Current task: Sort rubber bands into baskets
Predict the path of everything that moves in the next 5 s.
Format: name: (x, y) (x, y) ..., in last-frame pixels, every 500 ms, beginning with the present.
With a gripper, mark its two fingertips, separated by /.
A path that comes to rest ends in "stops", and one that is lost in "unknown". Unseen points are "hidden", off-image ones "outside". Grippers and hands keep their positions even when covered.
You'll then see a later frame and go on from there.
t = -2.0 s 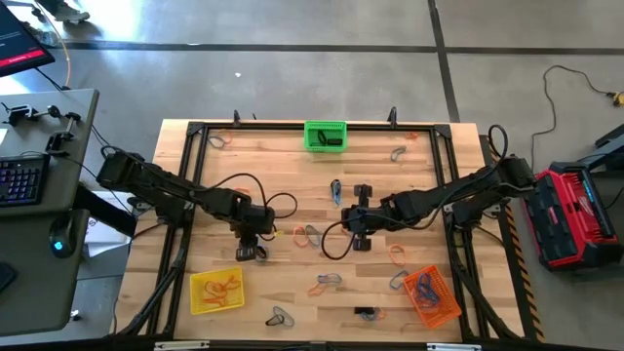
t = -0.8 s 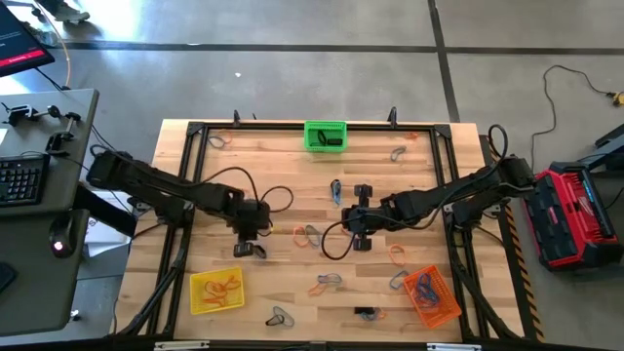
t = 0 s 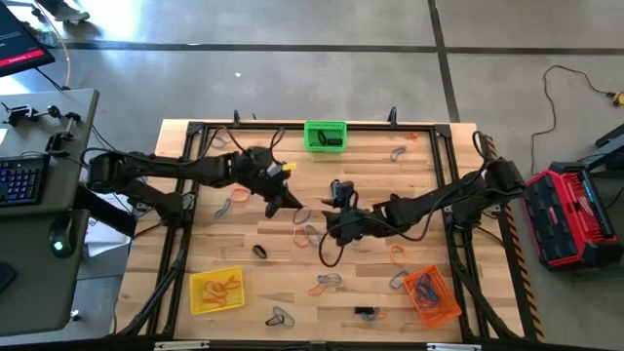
gray rubber band: (302, 215) (306, 212) (307, 206) (320, 206) (342, 219) (378, 248) hidden hidden hidden (428, 292) (427, 290)
robot's left gripper: (302, 207)/(302, 207) (306, 204)/(306, 204) (308, 197)/(308, 197) (308, 195)/(308, 197) (314, 182)/(313, 189) (313, 185)/(312, 190) (312, 185)/(312, 191) (312, 184)/(312, 190) (307, 190)/(306, 193) (303, 202)/(302, 203) (302, 204)/(302, 205)
robot's right gripper: (323, 211)/(323, 202) (315, 205)/(314, 197) (314, 204)/(314, 203) (317, 198)/(317, 197) (344, 210)/(344, 210) (393, 262)/(393, 262) (432, 284)/(432, 284) (436, 290)/(436, 289) (417, 294)/(423, 285) (370, 296)/(372, 286) (365, 310)/(367, 301)

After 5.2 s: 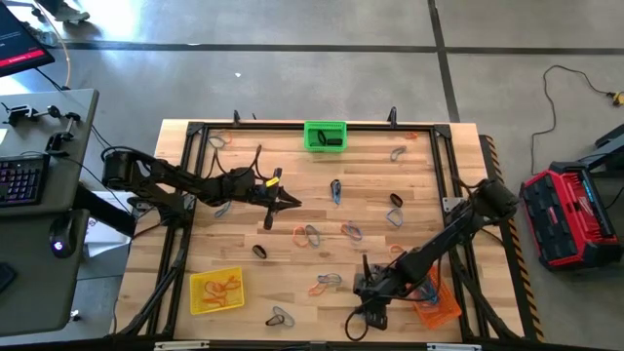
black rubber band: (364, 310) (363, 308) hidden hidden hidden hidden hidden hidden hidden (335, 141) (335, 141)
robot's left gripper: (302, 204)/(301, 205) (302, 204)/(301, 205) (302, 204)/(301, 205) (302, 196)/(302, 197) (302, 194)/(302, 195) (302, 194)/(302, 195) (302, 194)/(302, 196) (302, 195)/(302, 196) (286, 223)/(286, 223) (275, 256)/(275, 256) (270, 287)/(269, 288)
robot's right gripper: (366, 312)/(367, 302) (365, 309)/(365, 307) (361, 280)/(361, 279) (337, 184)/(337, 184) (338, 141)/(338, 141) (330, 134)/(330, 134) (329, 135)/(330, 135) (329, 140)/(333, 134) (324, 156)/(325, 156) (330, 187)/(330, 187) (337, 217)/(337, 217)

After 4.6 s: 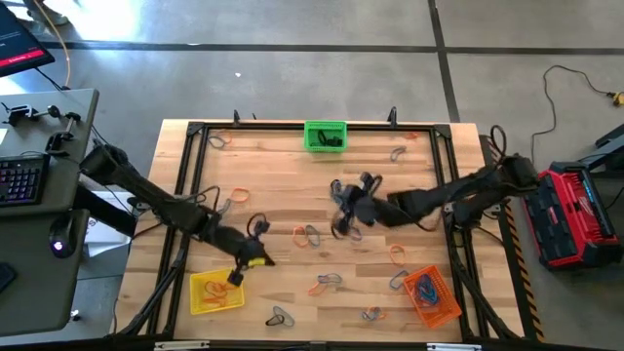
gray rubber band: (284, 316) (284, 316) (284, 316) (284, 316) (283, 314) (288, 289) (316, 244) (323, 240) (327, 240) (347, 246) (388, 260)
robot's left gripper: (274, 265)/(274, 265) (272, 291)/(271, 293) (281, 301)/(275, 310) (280, 306)/(273, 314) (275, 310)/(274, 311) (284, 281)/(284, 281) (313, 247)/(313, 247) (316, 245)/(316, 245) (321, 239)/(321, 242) (319, 233)/(319, 241) (309, 225)/(309, 233)
robot's right gripper: (331, 195)/(331, 195) (338, 220)/(338, 220) (339, 221)/(339, 221) (339, 225)/(339, 225) (340, 225)/(340, 225) (342, 228)/(342, 228) (330, 241)/(333, 231) (328, 237)/(330, 227) (328, 236)/(328, 235) (349, 244)/(349, 244) (401, 262)/(401, 262)

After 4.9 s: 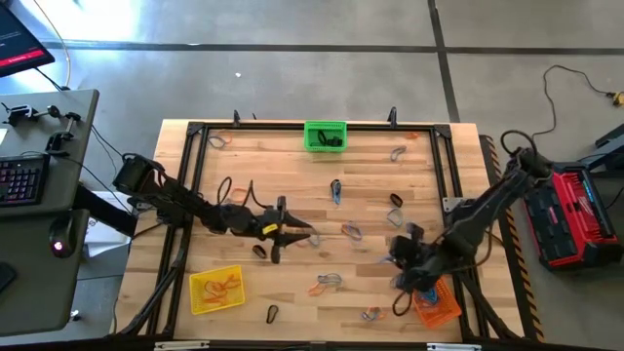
gray rubber band: (388, 260) hidden hidden hidden hidden (428, 293) stops
robot's right gripper: (389, 260)/(389, 259) (428, 282)/(428, 282) (439, 298)/(439, 298) (436, 306)/(439, 302) (426, 296)/(431, 289) (401, 254)/(406, 246) (398, 244)/(400, 239) (394, 244)/(394, 244) (391, 250)/(391, 248) (393, 251)/(394, 246) (396, 248)/(396, 247)

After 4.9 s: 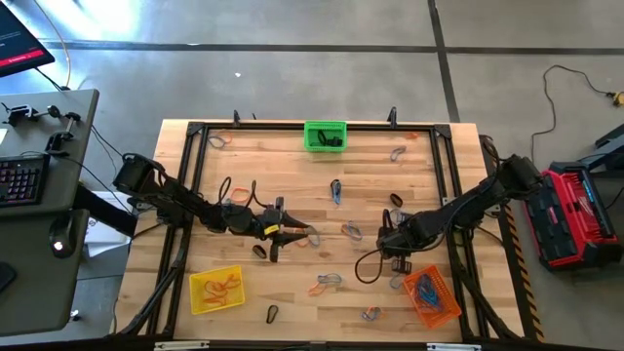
orange rubber band: (399, 256) (376, 246) (354, 235) (340, 229) (339, 229) (339, 229) (337, 231) (321, 234) (279, 252) hidden hidden
robot's left gripper: (308, 228)/(308, 236) (309, 225)/(309, 233) (316, 223)/(318, 234) (322, 221)/(324, 233) (332, 223)/(334, 235) (339, 227)/(339, 236) (338, 236)/(338, 236) (329, 239)/(329, 239) (282, 257)/(282, 257) (234, 290)/(234, 290) (224, 294)/(224, 294)
robot's right gripper: (396, 249)/(396, 248) (374, 238)/(374, 238) (348, 224)/(348, 224) (339, 222)/(339, 222) (338, 222)/(338, 222) (338, 222)/(338, 222) (339, 223)/(339, 223) (338, 228)/(341, 217) stops

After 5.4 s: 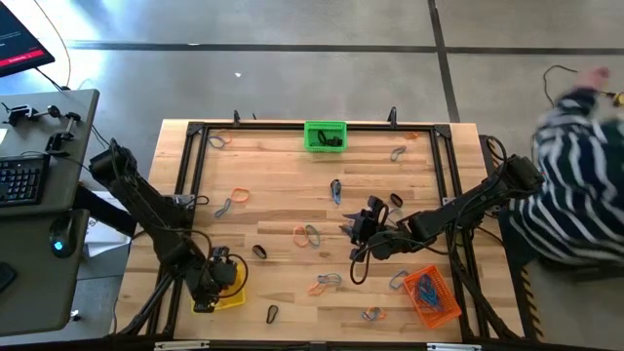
gray rubber band: (398, 153) (398, 153) (398, 153) (398, 153) (398, 153) hidden hidden hidden hidden (386, 185) (391, 214)
robot's left gripper: (227, 289)/(227, 289) (229, 291)/(227, 298) (252, 290)/(252, 290) (277, 259)/(277, 259) (291, 225)/(291, 225) (291, 220)/(291, 220) stops
robot's right gripper: (340, 226)/(343, 217) (340, 226)/(343, 217) (339, 222)/(342, 213) (344, 193)/(345, 193) (369, 168)/(374, 166) (389, 157)/(399, 157) (392, 154)/(400, 155) (389, 155)/(395, 155) (387, 161)/(387, 161) (380, 192)/(380, 192) (395, 229)/(395, 229)

